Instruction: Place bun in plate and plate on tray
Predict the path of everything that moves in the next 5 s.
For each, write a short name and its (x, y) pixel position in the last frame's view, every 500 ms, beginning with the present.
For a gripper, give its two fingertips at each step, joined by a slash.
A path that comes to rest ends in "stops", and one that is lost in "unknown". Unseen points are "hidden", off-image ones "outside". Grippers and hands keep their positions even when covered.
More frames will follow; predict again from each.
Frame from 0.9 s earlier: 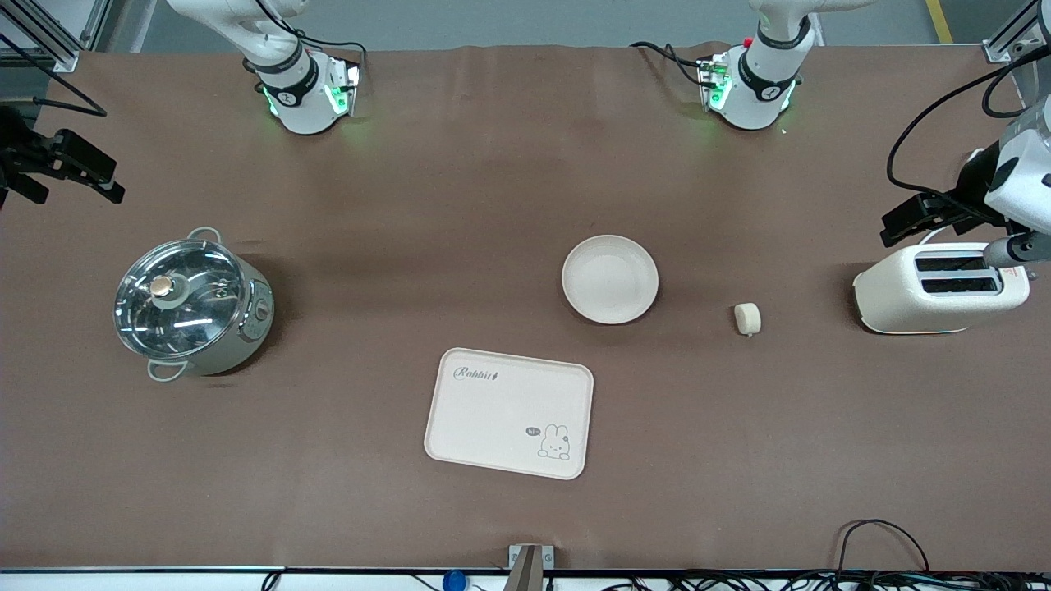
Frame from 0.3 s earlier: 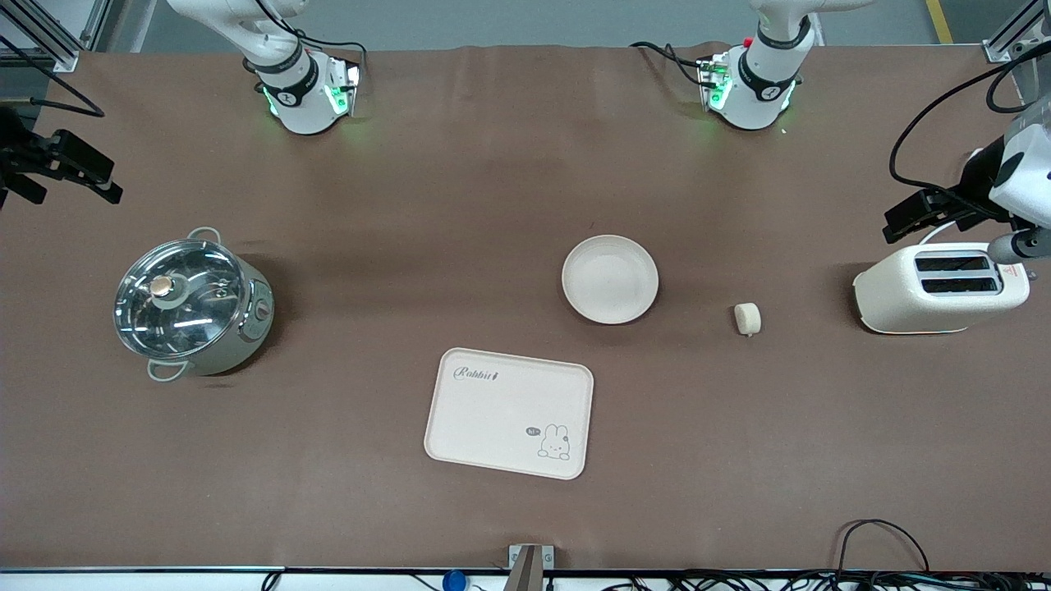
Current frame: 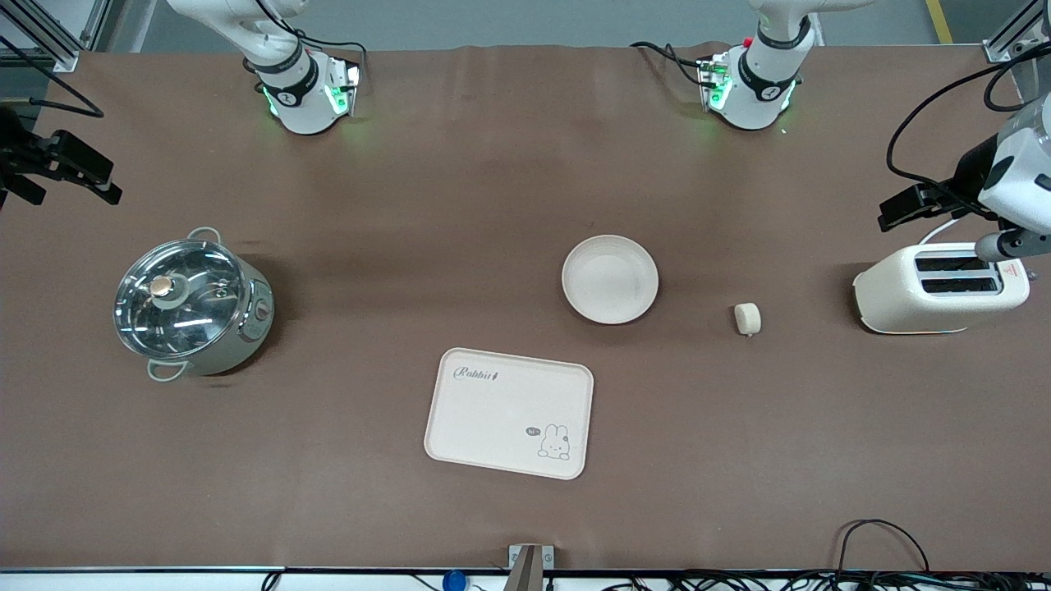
small white bun: (747, 318) (747, 318) (747, 318) (747, 318) (747, 318) (745, 318) (726, 312) (657, 288) (632, 286) stops
robot's left gripper: (884, 226)/(948, 214) (860, 279)/(913, 266) (779, 296)/(826, 288) (742, 314)/(784, 305) (735, 317)/(773, 309) (739, 319)/(760, 314) (719, 309)/(732, 306) (649, 280)/(661, 275) (625, 284)/(640, 278) (635, 303)/(674, 281) (759, 306)/(796, 271)
robot's right gripper: (45, 198)/(115, 198) (45, 198)/(116, 198) (47, 198)/(118, 198) (48, 198)/(119, 198) (48, 198)/(119, 198) (48, 198)/(119, 198) (48, 198)/(119, 198) (69, 200)/(137, 195) (224, 233)/(277, 225) (440, 252)/(482, 252) (540, 260)/(574, 263)

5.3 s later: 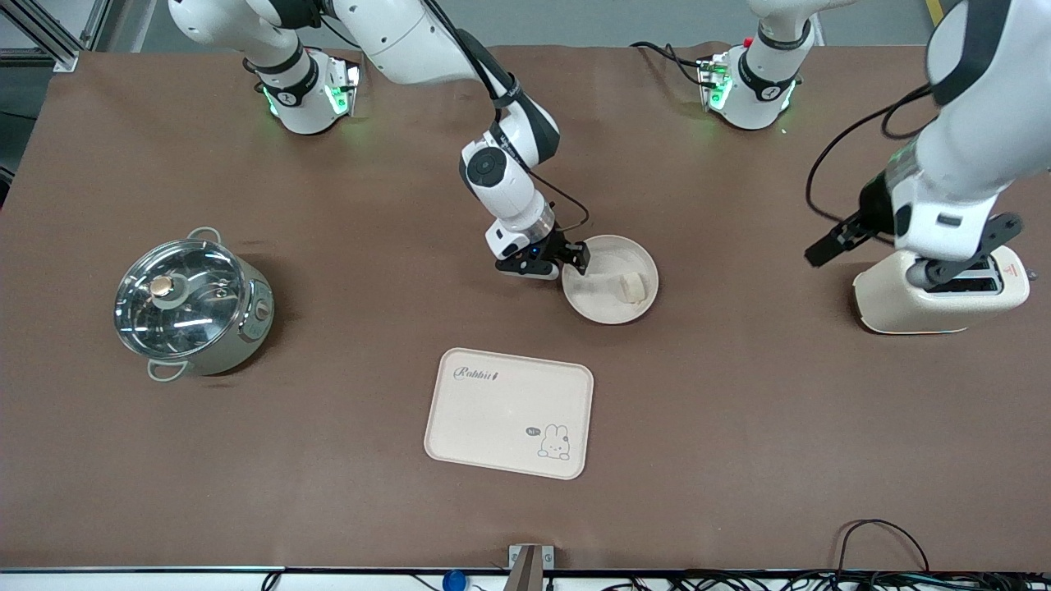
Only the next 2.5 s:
small white bun: (631, 289) (636, 308) (547, 356) (489, 410) (483, 422) (483, 422)
round cream plate: (609, 279) (615, 294) (573, 351) (521, 407) (512, 417) (512, 417)
robot's left gripper: (814, 256)/(863, 226) (837, 216)/(904, 208) (915, 222)/(985, 216) (917, 222)/(985, 217) (907, 217)/(973, 211) (910, 220)/(974, 214)
robot's right gripper: (557, 270)/(582, 272) (570, 283)/(572, 284) (538, 339)/(540, 339) (465, 403)/(468, 403) (418, 410)/(445, 414) (261, 388)/(310, 395)

